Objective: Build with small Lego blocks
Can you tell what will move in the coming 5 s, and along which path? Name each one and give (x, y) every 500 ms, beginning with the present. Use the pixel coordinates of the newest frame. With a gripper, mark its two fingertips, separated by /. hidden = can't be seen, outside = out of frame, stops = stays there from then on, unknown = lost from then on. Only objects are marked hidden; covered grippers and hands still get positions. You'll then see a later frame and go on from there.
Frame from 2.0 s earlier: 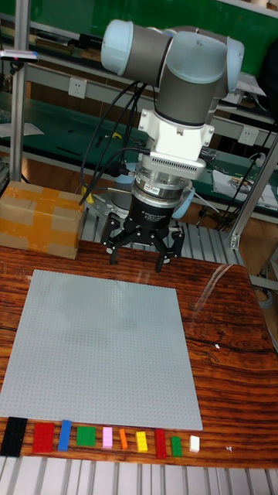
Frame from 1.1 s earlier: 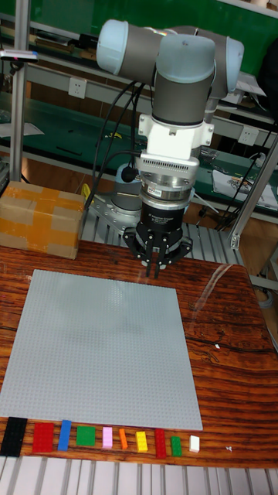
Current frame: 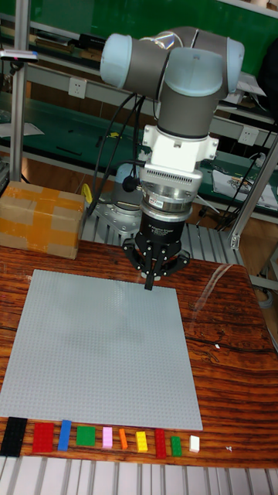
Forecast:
black two-finger gripper: (146, 288)/(150, 289) (144, 291)/(148, 291) (145, 293)/(148, 294) (148, 298)/(151, 298) (145, 302)/(148, 302) (143, 304)/(146, 305) (140, 308)/(144, 308) (138, 311)/(142, 311) (133, 316)/(137, 317) (128, 323)/(132, 324) (126, 329)/(130, 330)

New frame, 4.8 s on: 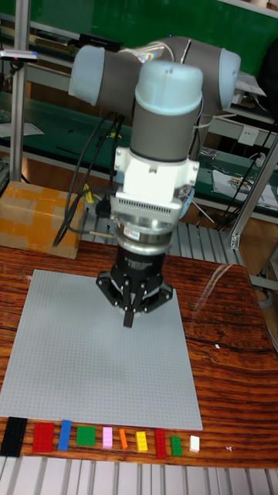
black two-finger gripper: (126, 326)/(129, 327) (127, 335)/(130, 336) (128, 344)/(131, 344) (113, 347)/(117, 348) (95, 350)/(100, 350) (77, 352)/(82, 352) (57, 361)/(62, 362) (43, 369)/(48, 370) (38, 375)/(42, 376) (32, 381)/(37, 381) (19, 394)/(24, 395)

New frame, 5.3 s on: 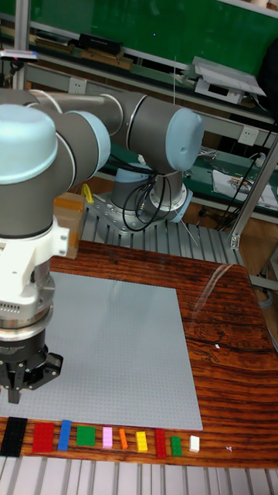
black two-finger gripper: (11, 402)/(16, 403) (8, 419)/(14, 420) (5, 423)/(10, 424) (1, 423)/(6, 424) (0, 424)/(5, 425) (0, 425)/(4, 426) (0, 426)/(4, 427) (0, 426)/(8, 428) (0, 427)/(16, 429) (0, 429)/(22, 432) (0, 435)/(21, 438)

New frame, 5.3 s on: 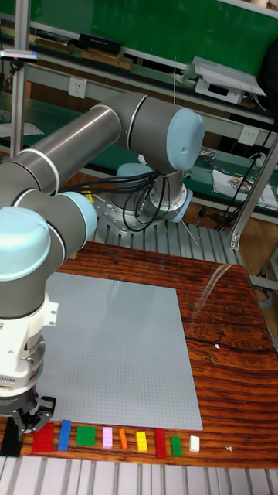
black Lego plate: (13, 437) (12, 437) (11, 438) (7, 438) (5, 437) (6, 435) (9, 429) (17, 418) (24, 408) (28, 406) (31, 407)
black two-finger gripper: (0, 438)/(20, 441) (0, 440)/(22, 442) (0, 441)/(23, 443) (0, 441)/(19, 444) (0, 441)/(17, 444) (0, 439)/(17, 443) (2, 433)/(20, 438) (8, 422)/(27, 427) (13, 410)/(35, 416) (17, 409)/(39, 414) (20, 409)/(42, 415)

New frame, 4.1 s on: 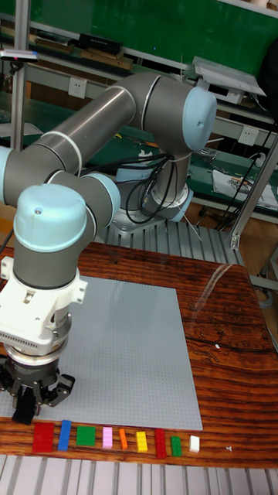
black Lego plate: (26, 405) (29, 406) (32, 407) (32, 398) (31, 387) stops
black two-finger gripper: (14, 408)/(37, 414) (17, 409)/(40, 414) (20, 409)/(43, 415) (20, 401)/(42, 405) (20, 391)/(42, 393) (20, 390)/(42, 392) stops

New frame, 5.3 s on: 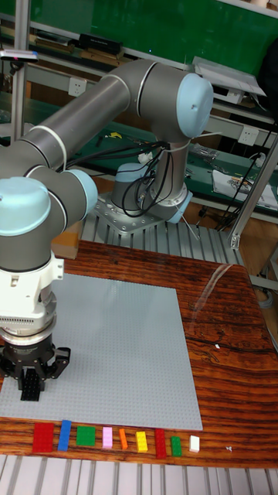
black Lego plate: (32, 385) (29, 390) (29, 392) stops
gray Lego baseplate: (102, 354) (99, 357) stops
wide red Lego plate: (43, 437) (42, 443) (41, 446) stops
blue Lego plate: (65, 435) (64, 440) stops
square green Lego plate: (86, 436) (85, 440) stops
black two-finger gripper: (20, 388)/(42, 390) (18, 393)/(40, 396) (18, 395)/(39, 399) (18, 395)/(40, 399) stops

